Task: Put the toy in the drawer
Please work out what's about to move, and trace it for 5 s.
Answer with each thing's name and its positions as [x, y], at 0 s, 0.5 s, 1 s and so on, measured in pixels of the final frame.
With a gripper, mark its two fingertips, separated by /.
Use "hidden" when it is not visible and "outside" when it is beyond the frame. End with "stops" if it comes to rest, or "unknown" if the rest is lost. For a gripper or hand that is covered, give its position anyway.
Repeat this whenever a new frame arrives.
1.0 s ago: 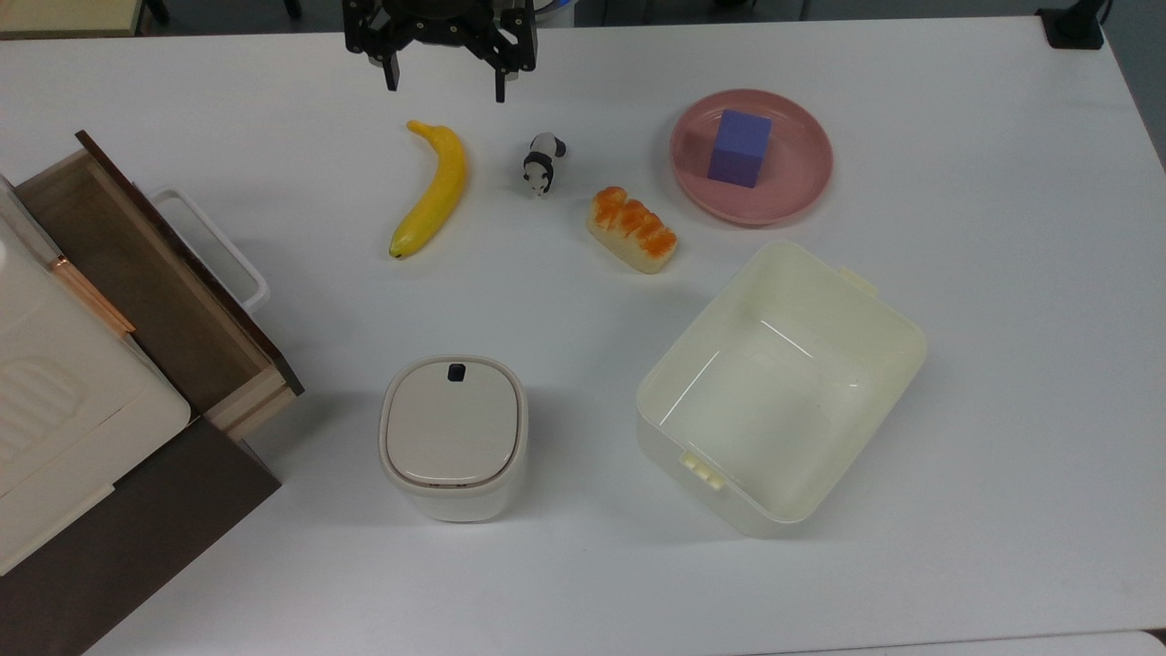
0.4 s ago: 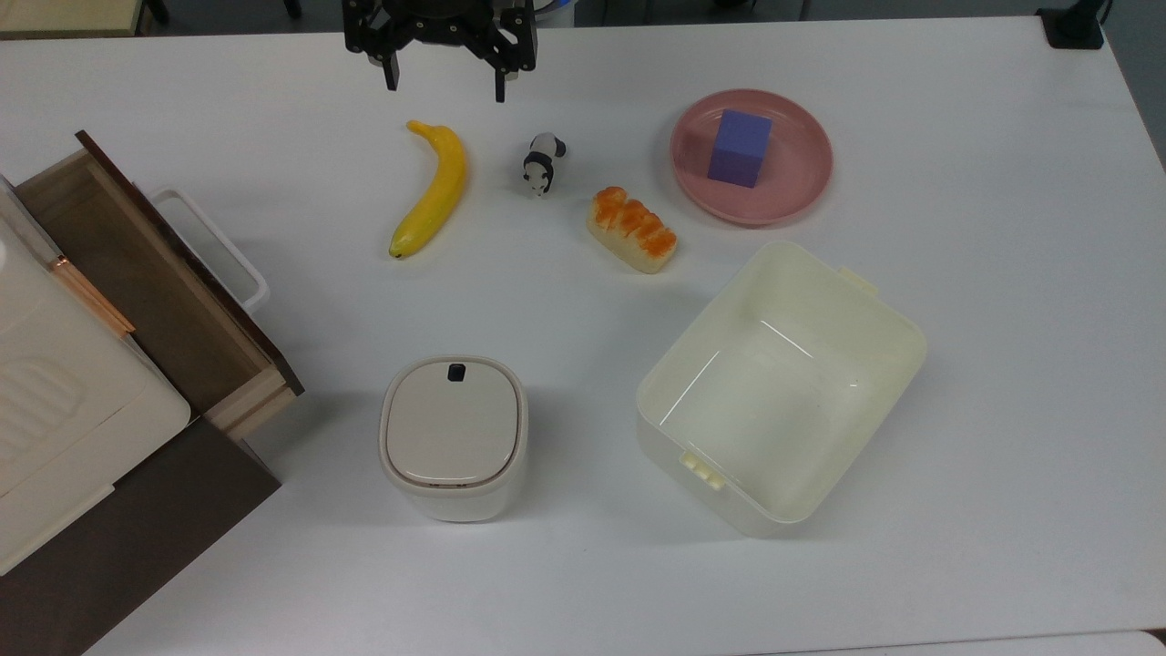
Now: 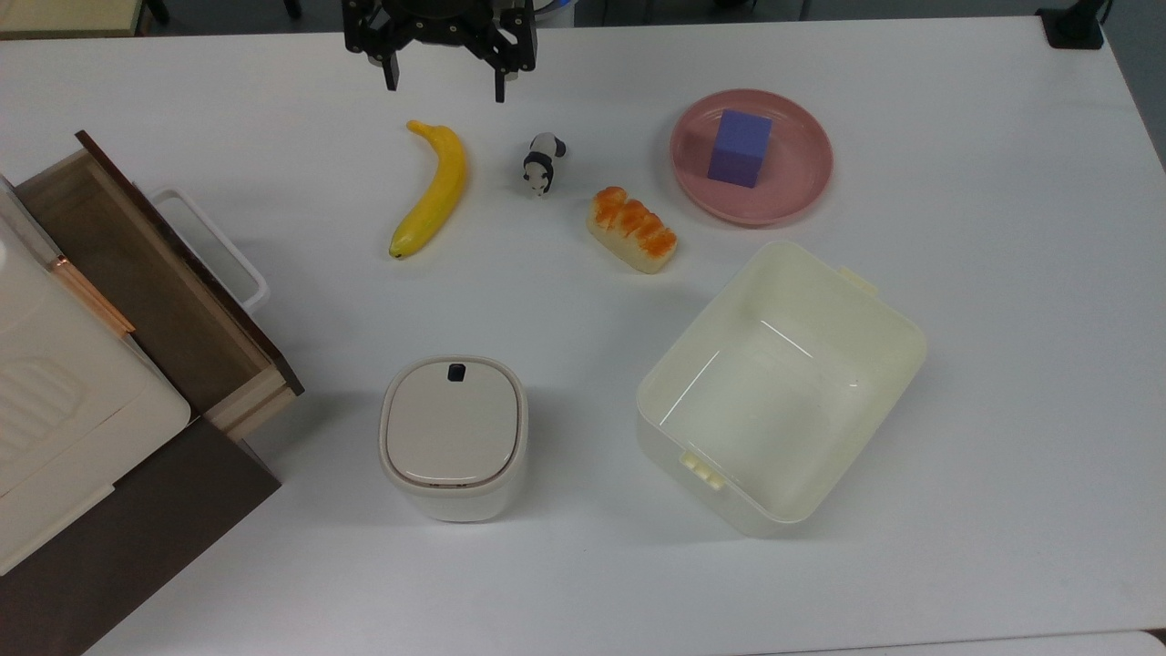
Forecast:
black and white toy cow: [543, 164] [543, 164] [543, 164] [543, 164] [543, 164] [543, 164] [542, 165] [487, 170] [357, 169] [195, 205] [173, 315]
gripper: [398, 83]/[496, 93] [412, 96]/[505, 104] [452, 108]/[536, 115] [479, 120]/[553, 129] [501, 142]/[563, 155] [523, 149]/[553, 155] [528, 150]/[552, 155] [499, 154]/[526, 159] [341, 144]/[371, 149] [176, 186]/[211, 190] [97, 227]/[144, 230]

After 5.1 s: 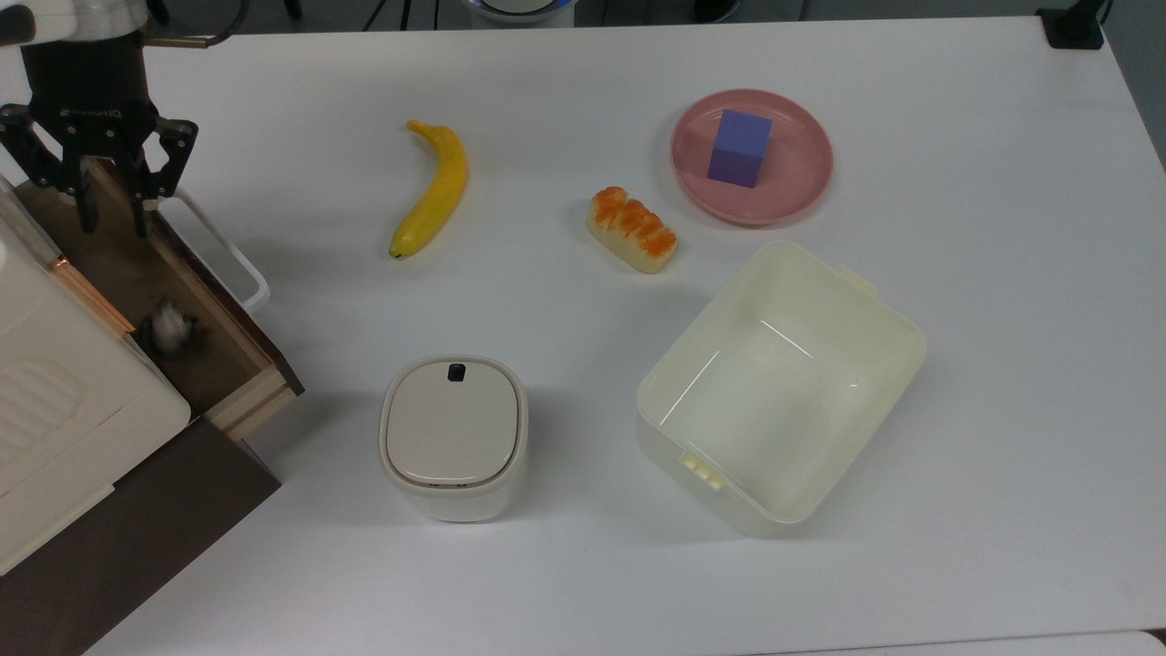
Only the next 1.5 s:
black and white toy cow: [171, 330] [213, 364] stops
gripper: [93, 227]/[144, 230] [127, 240]/[206, 246] [312, 216]/[404, 227] [405, 122]/[504, 133]

